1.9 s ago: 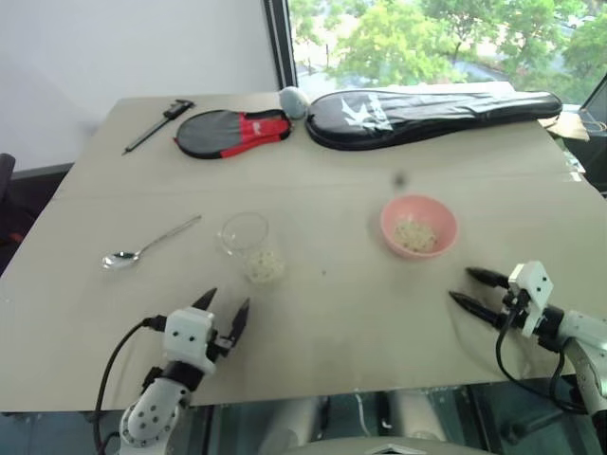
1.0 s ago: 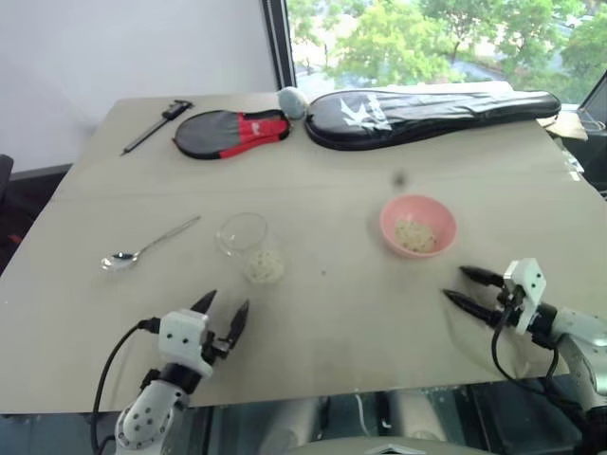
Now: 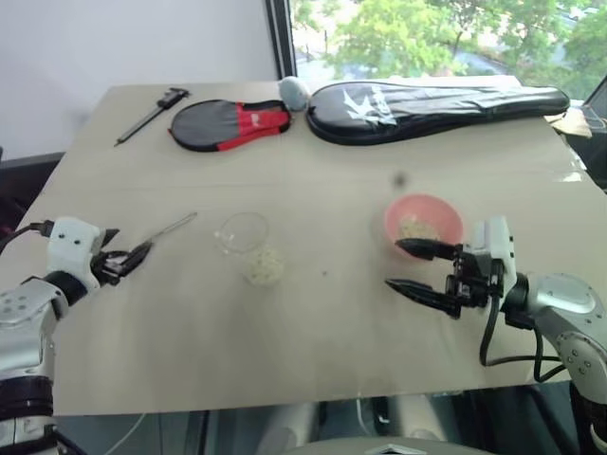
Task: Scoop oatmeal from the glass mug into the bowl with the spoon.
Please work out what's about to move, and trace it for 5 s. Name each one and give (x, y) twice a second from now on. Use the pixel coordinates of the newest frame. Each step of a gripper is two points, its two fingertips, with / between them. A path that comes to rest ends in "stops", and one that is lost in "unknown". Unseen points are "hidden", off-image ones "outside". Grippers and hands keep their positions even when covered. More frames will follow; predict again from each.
metal spoon: (148, 246) (148, 246) (196, 189) (244, 133) (281, 100) (285, 107) (286, 113) (320, 98) (349, 118) (351, 126) (346, 131)
glass mug: (250, 248) (250, 248) (243, 249) (236, 250) (231, 250) (231, 250) (231, 250) (231, 250) (231, 250) (231, 250) (243, 240)
spoonful of oatmeal: (264, 264) (264, 264) (257, 266) (250, 267) (246, 267) (246, 267) (246, 267) (246, 267) (246, 267) (246, 267) (254, 257)
left gripper: (120, 229)/(153, 243) (138, 244)/(150, 250) (186, 189)/(195, 196) (233, 133)/(241, 142) (267, 104)/(272, 112) (271, 112)/(276, 119) (275, 118)/(279, 124) (222, 96)/(245, 124) (158, 202)/(183, 222) (182, 237)/(202, 255) (212, 218)/(226, 237)
right gripper: (395, 243)/(385, 281) (397, 235)/(384, 272) (370, 184)/(359, 208) (343, 133)/(333, 143) (321, 96)/(313, 99) (314, 83)/(308, 86) (308, 72)/(303, 75) (348, 60)/(344, 64) (378, 84)/(374, 88) (378, 93)/(374, 97) (371, 94)/(368, 98)

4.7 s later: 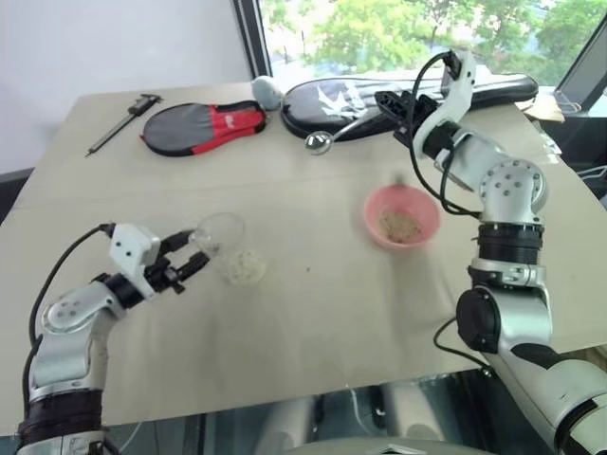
metal spoon: (352, 126) (342, 135) (332, 144) (324, 159) (319, 190) (318, 193) (336, 180) (366, 171) (384, 158) (389, 156) (410, 152)
glass mug: (231, 250) (251, 233) (271, 216) (289, 202) (297, 202) (300, 204) (312, 202) (327, 197) (334, 193) stops
spoonful of oatmeal: (246, 267) (260, 250) (275, 233) (288, 219) (295, 221) (299, 216) (311, 206) (331, 196) (348, 175) (351, 171) (370, 165)
left gripper: (195, 231)/(213, 253) (223, 209)/(235, 227) (250, 187)/(257, 200) (275, 168)/(277, 178) (285, 167)/(287, 175) (289, 167)/(293, 172) (299, 165)/(304, 170) (314, 161)/(319, 166) (319, 157)/(323, 163) stops
right gripper: (378, 92)/(375, 96) (367, 95)/(363, 99) (355, 99)/(351, 103) (341, 113)/(336, 118) (322, 157)/(318, 162) (325, 159)/(322, 164) (356, 140)/(352, 145) (395, 132)/(391, 137) (423, 122)/(419, 127) (432, 121)/(428, 126) (460, 120)/(456, 125)

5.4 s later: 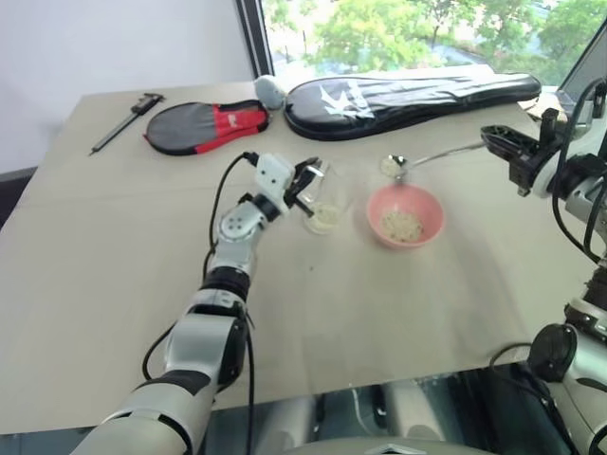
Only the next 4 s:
metal spoon: (432, 157) (446, 187) (440, 182) (397, 118) (352, 167) (336, 189) (331, 191) (322, 200) (319, 199)
glass mug: (328, 196) (324, 188) (321, 184) (319, 191) (320, 195) (321, 198) (319, 200) (311, 206) (308, 206)
spoonful of oatmeal: (391, 168) (408, 206) (410, 225) (410, 225) (407, 225) (407, 225) stops
left gripper: (317, 157)/(322, 163) (304, 151)/(309, 156) (298, 148)/(303, 153) (298, 153)/(303, 158) (300, 158)/(306, 162) (297, 164)/(303, 168) (294, 166)/(303, 171) (284, 172)/(301, 182) (269, 191)/(286, 202)
right gripper: (484, 127)/(480, 132) (480, 150)/(476, 155) (445, 150)/(439, 156) (429, 71)/(424, 76) (376, 119)/(371, 124) (353, 130)/(346, 136) (354, 120)/(344, 130) (353, 120)/(343, 130) (397, 137)/(368, 140)

